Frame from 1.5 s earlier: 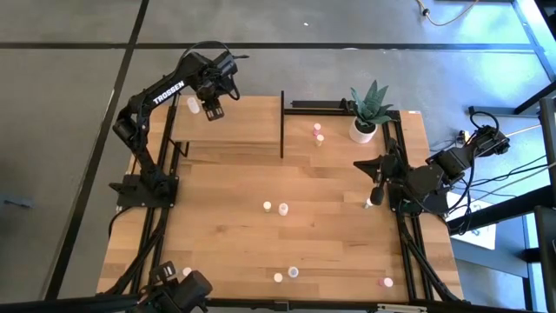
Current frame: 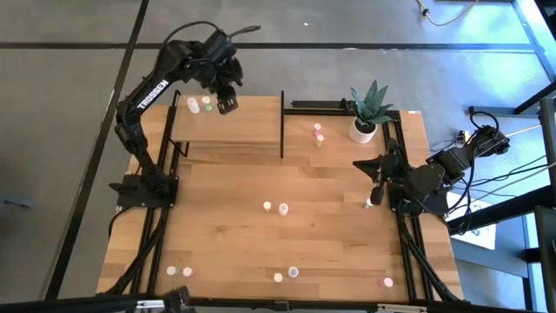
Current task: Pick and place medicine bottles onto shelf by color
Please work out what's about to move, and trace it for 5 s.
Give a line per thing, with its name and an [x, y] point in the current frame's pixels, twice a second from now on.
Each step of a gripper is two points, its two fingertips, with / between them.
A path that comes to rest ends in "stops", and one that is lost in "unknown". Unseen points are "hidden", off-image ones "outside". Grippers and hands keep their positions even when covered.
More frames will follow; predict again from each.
robot's left gripper: [232, 91]/[235, 99] [233, 111]/[236, 119] [224, 133]/[229, 141] [210, 161]/[214, 170] [213, 173]/[216, 182] [233, 190]/[234, 200] [243, 198]/[245, 207] [256, 202]/[258, 211] [258, 200]/[260, 208] [258, 202]/[260, 210] [259, 200]/[264, 212]
robot's right gripper: [353, 163]/[353, 163] [351, 165]/[351, 165] [336, 166]/[336, 166] [305, 187]/[305, 187] [297, 190]/[297, 190] [300, 191]/[300, 191] [306, 198]/[306, 198] stops

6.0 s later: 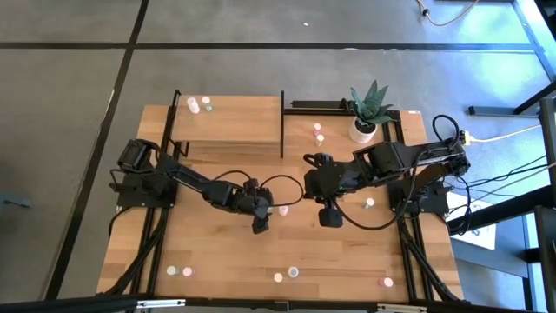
yellow medicine bottle with white cap: [267, 207] [267, 207] [267, 207] [262, 201] [247, 181] [231, 154] [223, 136] hidden hidden hidden hidden
robot's left gripper: [268, 200]/[271, 213] [268, 203]/[271, 212] [269, 205]/[270, 210] [266, 199]/[268, 204] [248, 179]/[250, 183] [235, 152]/[237, 157] [225, 121]/[228, 126] [222, 106]/[226, 110] [226, 105]/[231, 107] [229, 103]/[234, 105] [231, 103]/[235, 105]
robot's right gripper: [304, 198]/[304, 198] [304, 198]/[304, 198] [304, 198]/[304, 198] [303, 198]/[303, 198] [302, 198]/[302, 198] [301, 198]/[301, 198] [301, 198]/[301, 198] [289, 180]/[289, 179] [290, 171]/[290, 171] [290, 171]/[290, 171] [288, 163]/[288, 163]

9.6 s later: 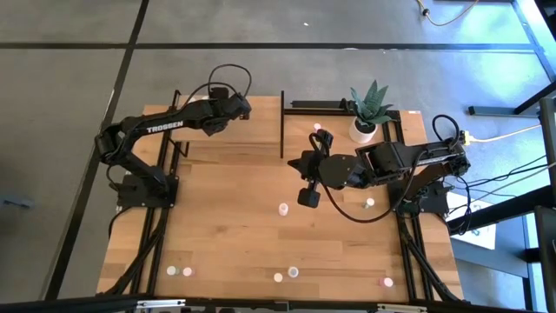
robot's left gripper: [222, 104]/[229, 104] [222, 104]/[229, 104] [221, 104]/[230, 104] [218, 100]/[227, 100] [218, 92]/[227, 93] [222, 112]/[230, 114] [228, 118]/[235, 121] [224, 115]/[232, 117] [224, 112]/[231, 114] [229, 111]/[236, 114] [233, 120]/[240, 123]

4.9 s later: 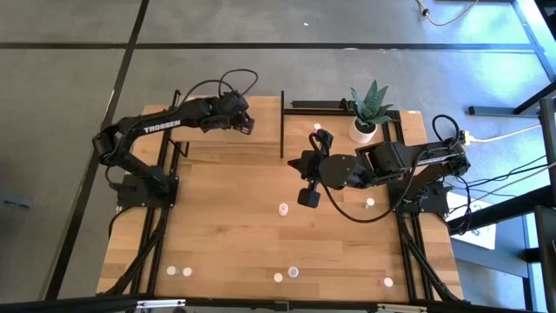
robot's left gripper: [233, 117]/[240, 120] [229, 134]/[235, 139] [221, 176]/[224, 184] [212, 199]/[214, 207] [207, 204]/[209, 212] [206, 202]/[208, 211] [204, 201]/[207, 209] [200, 209]/[201, 218] [190, 241]/[189, 250] [189, 263]/[187, 273] [186, 265]/[185, 275]
robot's right gripper: [288, 163]/[288, 163] [288, 164]/[288, 163] [288, 164]/[288, 163] [285, 162]/[285, 161] [284, 167]/[284, 167] [287, 196]/[287, 196] [289, 201]/[289, 191] [293, 211]/[290, 194] [296, 213]/[292, 197] [296, 213]/[293, 197] [299, 219]/[294, 203]

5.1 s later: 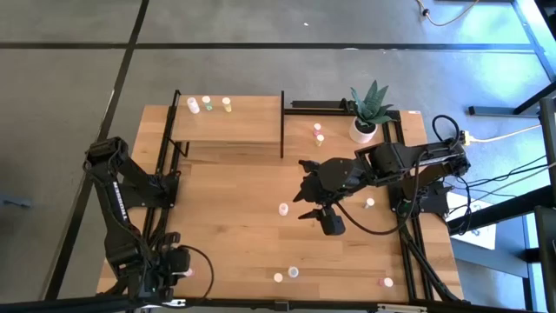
pink medicine bottle with white cap: [189, 272] [189, 272] [189, 272] [189, 272] hidden hidden hidden hidden hidden [202, 260] [214, 235]
robot's left gripper: [186, 265]/[185, 275] [184, 265]/[184, 275] [185, 263]/[185, 273] [187, 263]/[187, 277] [186, 261]/[186, 278] [187, 260]/[188, 277] [189, 259]/[191, 276] [189, 263]/[190, 273] [190, 269]/[191, 275] [199, 262]/[200, 267] [212, 231]/[215, 236]

